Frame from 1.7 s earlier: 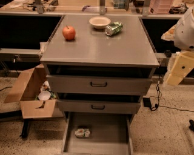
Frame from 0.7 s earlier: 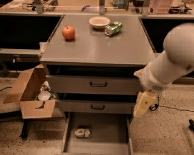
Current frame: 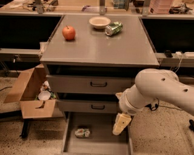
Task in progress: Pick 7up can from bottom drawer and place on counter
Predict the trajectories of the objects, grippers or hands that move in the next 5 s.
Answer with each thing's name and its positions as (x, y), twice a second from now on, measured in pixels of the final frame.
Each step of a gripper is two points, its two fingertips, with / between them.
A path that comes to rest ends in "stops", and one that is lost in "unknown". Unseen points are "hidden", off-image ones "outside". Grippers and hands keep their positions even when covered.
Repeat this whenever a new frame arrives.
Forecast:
robot gripper: (115, 134)/(116, 94) (112, 137)/(114, 99) (109, 140)/(111, 104) (105, 145)/(108, 110) (100, 150)/(102, 119) (97, 154)/(100, 125) (95, 154)/(97, 127) (93, 154)/(95, 127) (90, 150)/(93, 125) (88, 147)/(90, 124) (85, 145)/(88, 123)

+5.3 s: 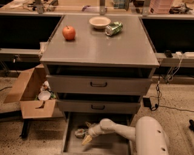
white and green 7up can: (82, 133) (82, 133) (82, 133) (82, 133) (83, 132) (84, 131) (83, 128) (83, 126) (84, 120) (84, 114) (85, 111)
robot gripper: (83, 144)/(86, 122) (82, 142)/(84, 124) (81, 139)/(84, 127) (82, 138)/(84, 127) (83, 138)/(85, 126) (84, 137)/(86, 125) (83, 135)/(85, 122) (84, 133)/(85, 120) (84, 128)/(85, 114) (85, 122)/(85, 107) (85, 119)/(86, 104)

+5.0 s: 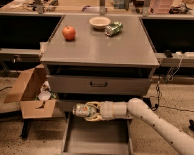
white and green 7up can: (85, 111) (85, 99) (87, 88) (89, 78) (92, 65) (95, 51) (98, 42) (100, 41) (102, 41) (101, 41) (101, 42)
robot gripper: (85, 119)/(86, 104) (86, 107)/(87, 91) (87, 97)/(89, 81) (89, 87)/(91, 70) (92, 74)/(94, 57) (96, 60)/(98, 42) (99, 51)/(101, 34) (101, 49)/(103, 35) (102, 48)/(105, 35) (101, 49)/(104, 35) (101, 51)/(104, 35)

